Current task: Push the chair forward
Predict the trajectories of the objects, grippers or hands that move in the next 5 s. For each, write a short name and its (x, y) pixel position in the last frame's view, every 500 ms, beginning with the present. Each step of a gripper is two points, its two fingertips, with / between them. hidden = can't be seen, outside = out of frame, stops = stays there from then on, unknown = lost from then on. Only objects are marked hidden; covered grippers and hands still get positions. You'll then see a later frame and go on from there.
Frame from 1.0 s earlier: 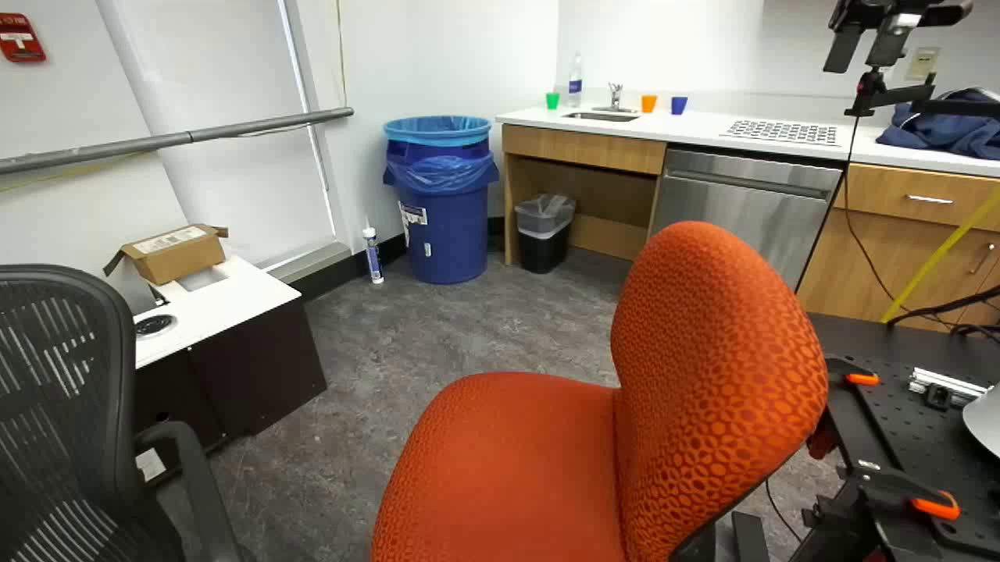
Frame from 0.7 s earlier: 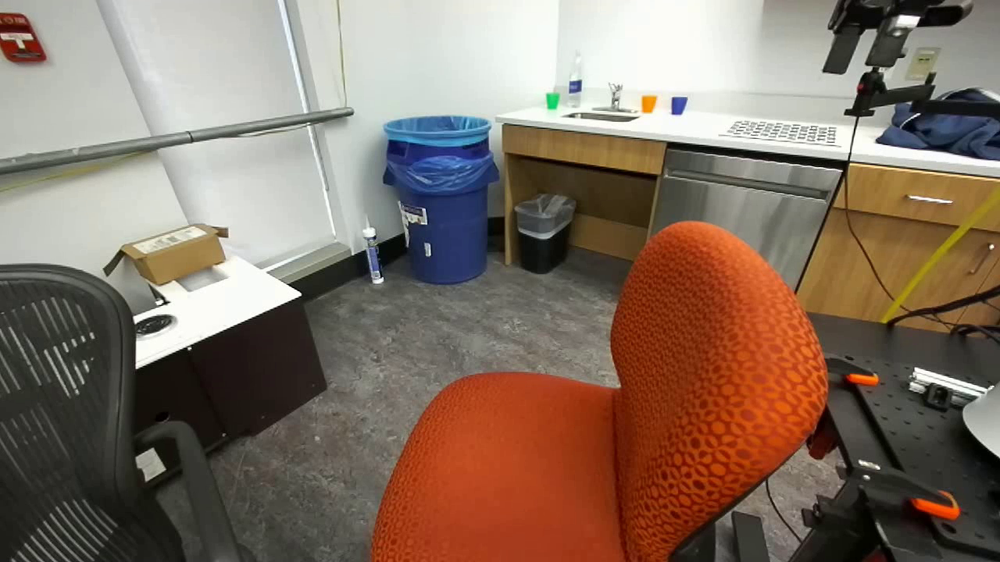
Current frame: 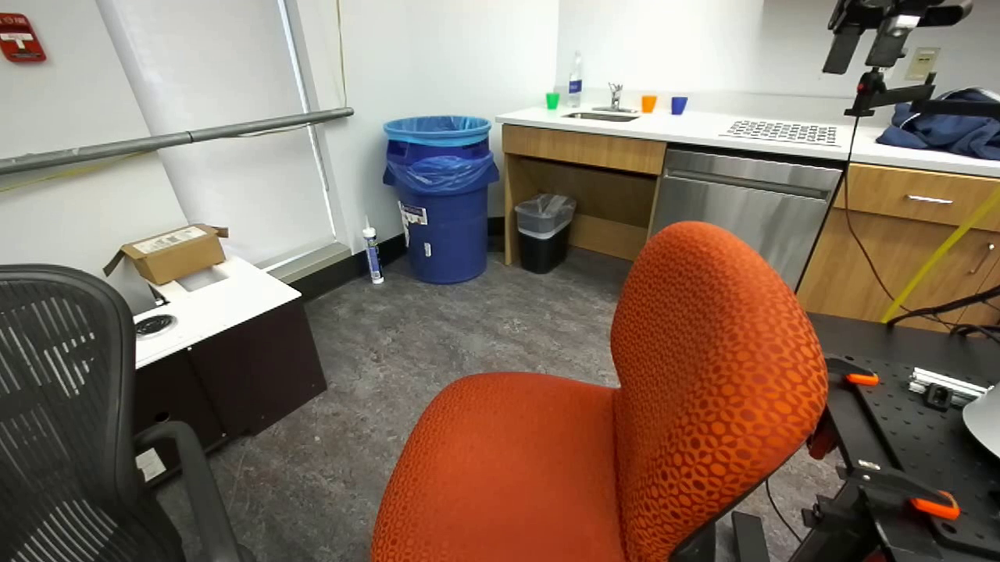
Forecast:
orange office chair: (614, 428) (614, 428) (614, 428) (614, 428) (614, 428) (614, 428) (614, 428) (614, 428) (614, 428) (610, 427) (589, 425)
gripper: (835, 71)/(876, 66) (835, 71)/(876, 66) (835, 71)/(876, 66) (829, 82)/(867, 83) (795, 134)/(822, 153) (801, 175)/(819, 201) (831, 208)/(847, 237) (831, 231)/(848, 264) (814, 266)/(830, 299) (786, 295)/(807, 329) (759, 286)/(784, 317)

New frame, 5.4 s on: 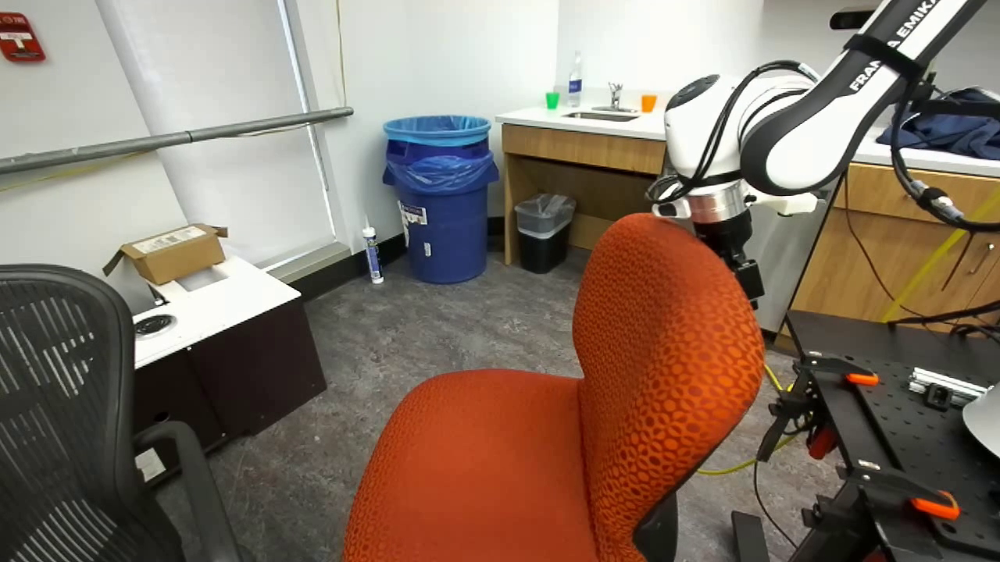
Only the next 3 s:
orange office chair: (572, 423) (544, 422) (523, 421) (509, 421) (501, 421) stops
gripper: (725, 278)/(749, 308) (684, 270)/(705, 299) (627, 246)/(645, 276) (603, 239)/(619, 269) (592, 235)/(607, 264) (583, 227)/(599, 258) (602, 220)/(614, 254)

